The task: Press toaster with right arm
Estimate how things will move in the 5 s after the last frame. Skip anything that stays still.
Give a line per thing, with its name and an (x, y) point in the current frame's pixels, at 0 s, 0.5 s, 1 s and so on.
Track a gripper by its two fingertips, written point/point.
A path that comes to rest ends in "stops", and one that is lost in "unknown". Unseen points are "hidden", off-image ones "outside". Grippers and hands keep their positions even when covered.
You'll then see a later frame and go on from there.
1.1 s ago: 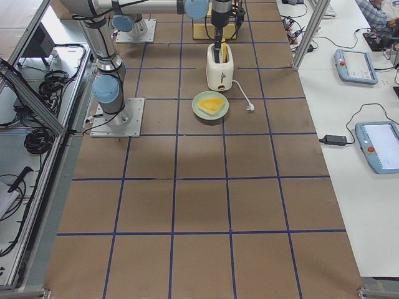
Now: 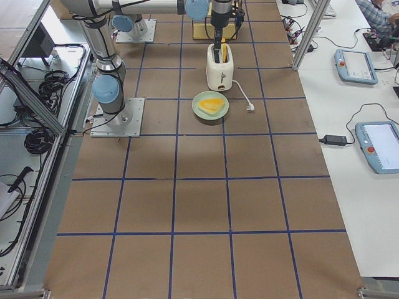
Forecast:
toaster lever: (223, 75) (223, 75) (223, 75) (223, 75) (223, 75) (223, 75) (223, 76) (223, 78) (223, 80) (223, 83) (223, 85)
robot gripper: (217, 50)/(217, 48) (218, 51)/(217, 50) (219, 53)/(218, 52) (219, 54)/(218, 54) (221, 61)/(220, 61) (223, 69)/(221, 69) (224, 75)/(223, 75) (224, 77)/(223, 77) (224, 79)/(223, 79) (223, 82)/(222, 82) (224, 84)/(222, 84)

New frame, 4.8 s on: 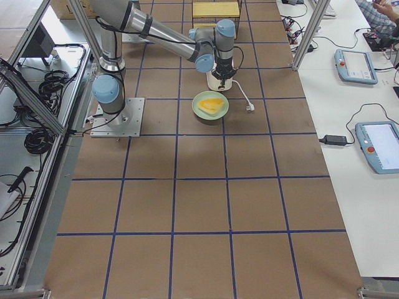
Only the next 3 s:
toaster lever: (223, 86) (223, 84) (223, 81) (223, 77) stops
robot gripper: (223, 85)/(222, 85) (224, 82)/(223, 82) (225, 79)/(224, 79) (226, 63)/(225, 63) (225, 56)/(224, 55) (222, 52)/(222, 51) (220, 48)/(219, 46)

